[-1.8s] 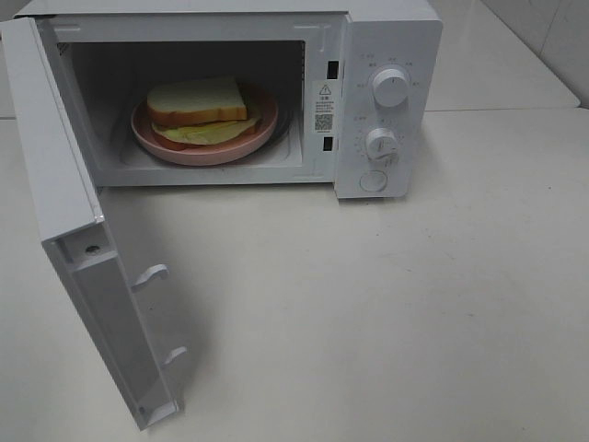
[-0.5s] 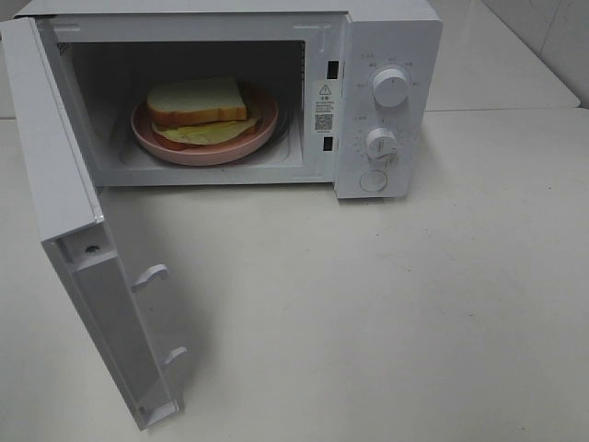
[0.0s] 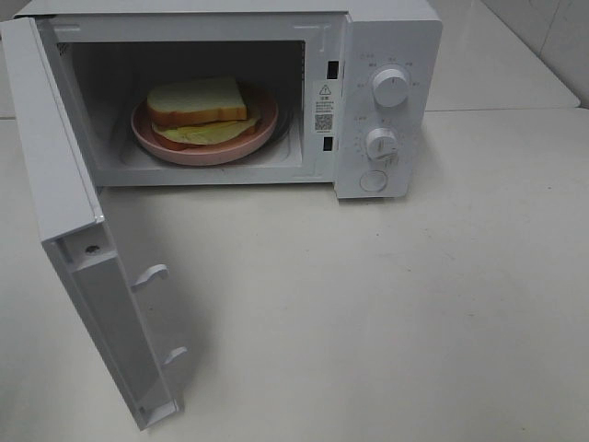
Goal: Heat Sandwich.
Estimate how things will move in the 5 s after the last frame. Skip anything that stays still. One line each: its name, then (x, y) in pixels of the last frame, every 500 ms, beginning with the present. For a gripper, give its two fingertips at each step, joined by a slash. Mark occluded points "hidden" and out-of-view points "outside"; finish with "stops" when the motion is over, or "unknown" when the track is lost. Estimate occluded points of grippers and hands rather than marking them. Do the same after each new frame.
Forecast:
white microwave door: (85, 212) (85, 212) (85, 212) (85, 212) (85, 212) (140, 186) (163, 156) (187, 126) (191, 120) (191, 117) (190, 112)
left gripper: outside outside outside outside outside (54, 106)/(59, 112) (112, 98)/(118, 103) (171, 90)/(177, 94) (220, 74)/(226, 77) (258, 66)/(264, 69) (286, 61)/(293, 63)

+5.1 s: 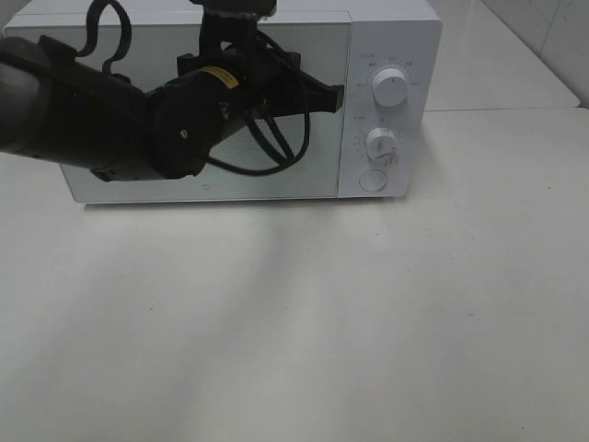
left gripper: (290, 60)/(297, 62) (281, 64)/(289, 66) (285, 80)/(292, 84) (320, 153)/(327, 158) (282, 257)/(291, 255) (190, 293)/(199, 289) (76, 279)/(85, 275) outside outside outside outside

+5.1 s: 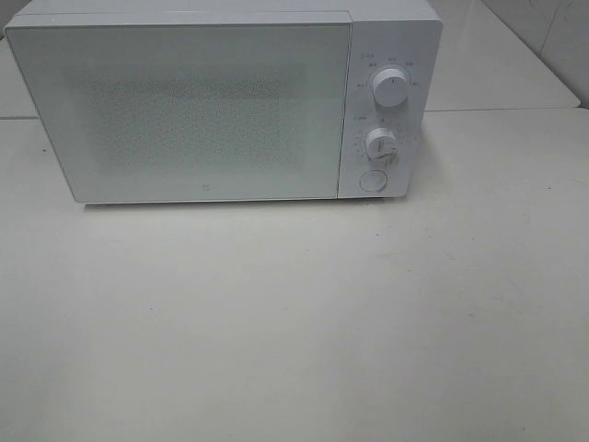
right gripper: outside outside outside outside outside outside outside outside (570, 114)/(575, 106) (520, 109)/(527, 101) (446, 116)/(456, 110)

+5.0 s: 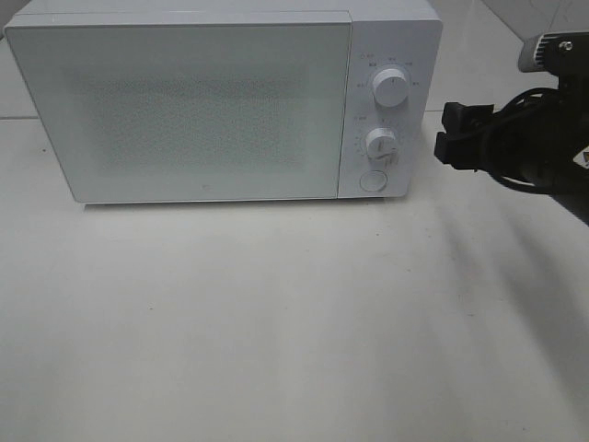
right gripper: (446, 116)/(456, 110) (408, 142)/(429, 143) (377, 155)/(414, 156) (353, 153)/(405, 152) (353, 144)/(407, 144) (351, 141)/(401, 141) (364, 143)/(397, 143) (365, 143)/(397, 143) (370, 134)/(394, 153) (376, 132)/(387, 155) (383, 129)/(381, 158)

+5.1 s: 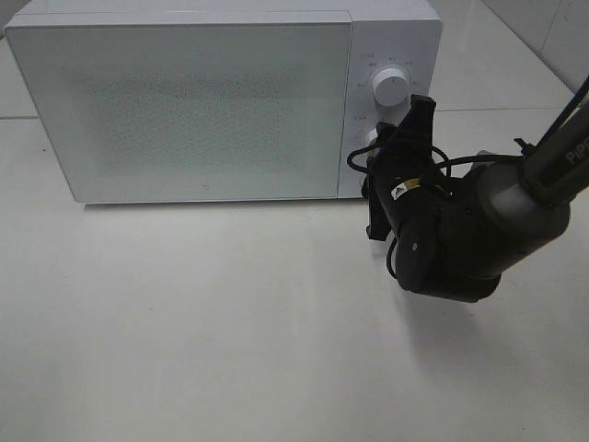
right gripper: (384, 129)/(379, 158) (384, 129)/(379, 158) (382, 129)/(381, 158) (382, 122)/(383, 169) (375, 134)/(385, 185) (345, 153)/(368, 198) (326, 203)/(350, 194) (349, 283)/(354, 261) (426, 303)/(422, 280) outside outside

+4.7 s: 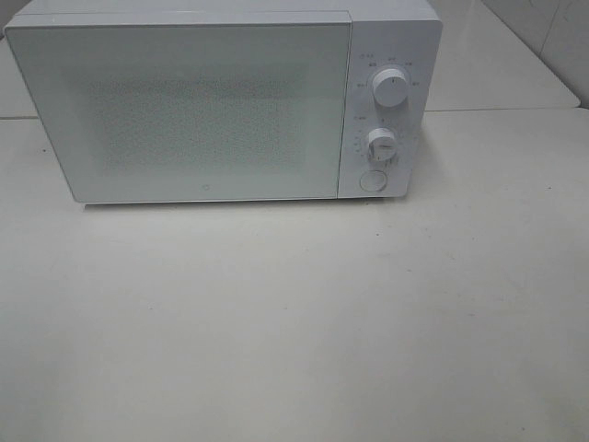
right gripper: outside outside outside outside outside outside outside (562, 87)/(569, 74) (545, 115)/(553, 105) (488, 154)/(496, 147) (422, 184)/(430, 179)

